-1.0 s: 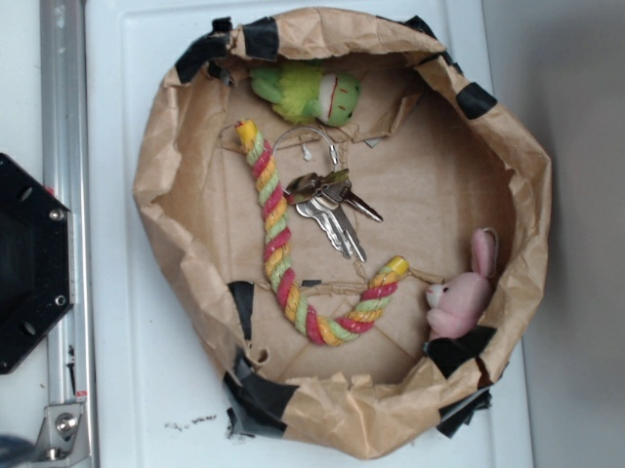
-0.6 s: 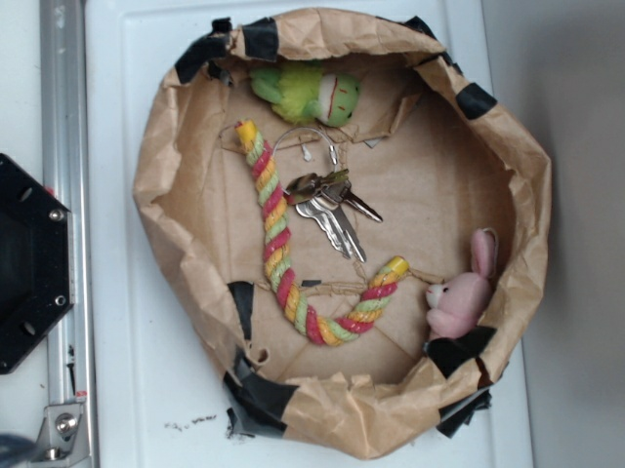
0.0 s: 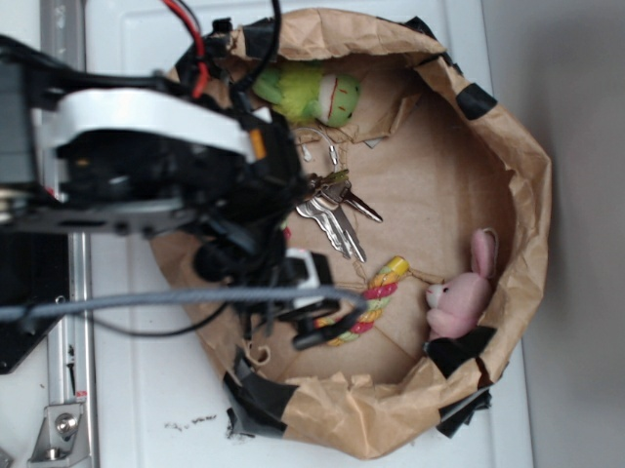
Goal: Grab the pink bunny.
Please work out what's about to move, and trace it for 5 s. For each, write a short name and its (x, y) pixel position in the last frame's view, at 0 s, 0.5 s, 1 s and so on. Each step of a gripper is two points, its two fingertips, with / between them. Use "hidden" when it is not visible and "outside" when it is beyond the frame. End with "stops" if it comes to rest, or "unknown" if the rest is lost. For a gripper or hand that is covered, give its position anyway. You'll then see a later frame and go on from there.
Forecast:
pink plush bunny: (460, 298) (460, 298) (462, 312) (455, 324) (454, 321) (448, 312) (439, 310) (439, 310) (445, 317) (450, 317) (397, 312)
multicolored rope toy: (299, 256) (299, 256) (299, 256) (300, 262) (298, 263) (288, 262) (286, 263) (286, 263) (287, 263) (288, 262) (283, 257)
black robot gripper: (239, 252)/(283, 234) (337, 272)/(381, 252) (422, 297)/(467, 278) (416, 305)/(470, 292) (409, 299)/(455, 289) (377, 287)/(422, 276) (298, 211)/(342, 191) (347, 248)/(395, 225) (416, 287)/(467, 269) (435, 288)/(480, 284) (400, 275)/(432, 279)

